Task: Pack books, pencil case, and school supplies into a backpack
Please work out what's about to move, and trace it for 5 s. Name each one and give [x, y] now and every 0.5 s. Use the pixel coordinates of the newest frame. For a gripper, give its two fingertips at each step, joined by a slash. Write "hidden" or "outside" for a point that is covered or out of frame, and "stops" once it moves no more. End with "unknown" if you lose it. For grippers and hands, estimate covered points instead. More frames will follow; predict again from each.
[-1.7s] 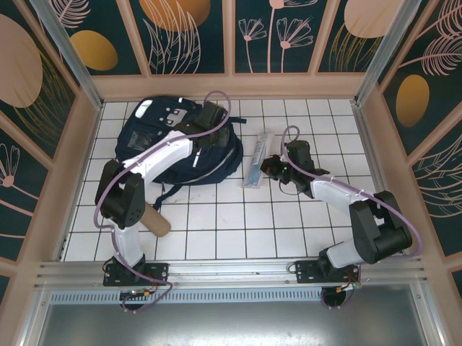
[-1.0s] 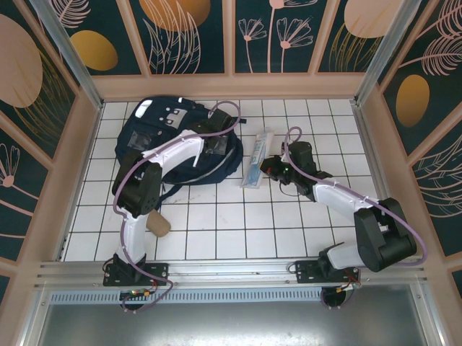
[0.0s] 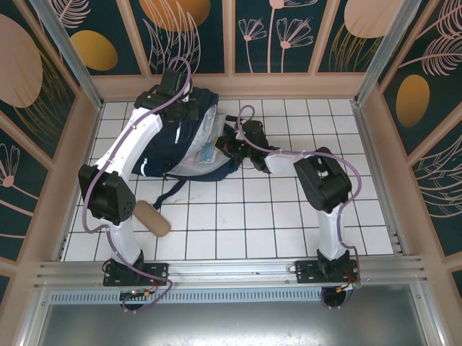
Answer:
tan oblong case: [152, 218] [152, 218] [152, 218] [152, 218] [152, 218] [150, 218] [149, 218] [154, 218] [174, 192] [195, 166] [216, 139]
right gripper: [214, 142]/[217, 146] [207, 145]/[209, 148] [204, 145]/[209, 151] [199, 161]/[204, 170] [189, 187]/[192, 199] [157, 222]/[164, 232] [147, 228]/[158, 218] [152, 228]/[162, 219] [171, 199]/[181, 195] [189, 169]/[199, 171] [208, 140]/[218, 147]

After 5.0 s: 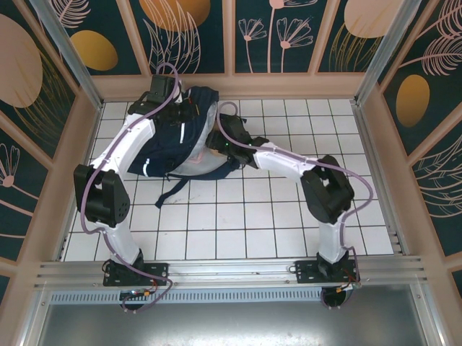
navy backpack: [185, 138] [184, 139] [184, 140] [183, 141] [184, 140] [192, 142] [202, 144] stops
left gripper: [201, 109]/[200, 112] [203, 107]/[204, 114] [204, 106]/[207, 116] [199, 110]/[201, 120] [173, 145]/[172, 150] [170, 164]/[167, 167] [177, 169]/[175, 173] [178, 172]/[175, 176] [179, 178]/[177, 182] [179, 180]/[177, 183] [175, 177]/[173, 181]
right gripper: [208, 140]/[218, 147] [217, 140]/[222, 149] [226, 140]/[226, 151] [230, 145]/[228, 153] [227, 153]/[228, 157] [241, 155]/[241, 158] [242, 160]/[242, 164] [211, 178]/[212, 181] [201, 182]/[201, 186] [193, 186]/[194, 191] [201, 187]/[202, 192]

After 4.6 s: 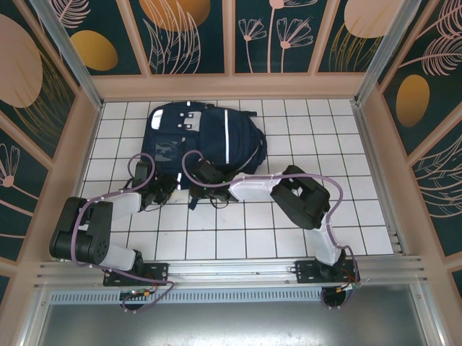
navy backpack: [203, 145] [201, 145] [200, 144] [198, 144] [196, 141] [195, 140] [193, 140] [190, 141] stops
left gripper: [179, 180]/[177, 183] [174, 177]/[172, 180] [170, 174]/[168, 177] [165, 169]/[163, 173] [159, 155]/[160, 160] [176, 169]/[176, 177] [185, 179]/[184, 189] [178, 176]/[179, 183] [172, 173]/[174, 177] [160, 161]/[162, 165] [161, 162]/[162, 165]
right gripper: [191, 187]/[192, 192] [204, 187]/[204, 191] [216, 186]/[217, 190] [223, 187]/[223, 190] [205, 190]/[206, 194] [199, 192]/[199, 195] [206, 189]/[207, 193] [219, 185]/[220, 189] [232, 181]/[232, 185] [197, 194]/[198, 197] [186, 199]/[187, 202]

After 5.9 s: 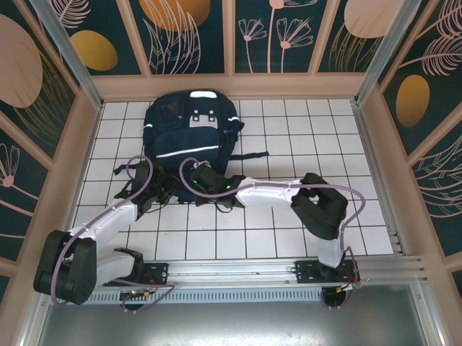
navy backpack: [190, 143] [189, 142] [187, 141] [186, 140] [191, 142] [203, 142] [212, 149] stops
left gripper: [177, 178]/[178, 182] [172, 176]/[175, 180] [168, 174]/[171, 179] [163, 172]/[167, 178] [182, 175]/[186, 180] [224, 172]/[226, 177] [249, 167]/[252, 177] [198, 127]/[204, 145] [132, 156]/[161, 151] [108, 167]/[146, 154] [111, 166]/[147, 155]
right gripper: [195, 197]/[196, 201] [208, 179]/[209, 184] [220, 160]/[221, 166] [233, 142]/[234, 149] [255, 134]/[256, 140] [271, 136]/[272, 140] [278, 134]/[279, 139] [287, 136]/[293, 150] [305, 146]/[335, 158] [311, 155]/[350, 163] [310, 161]/[346, 165]

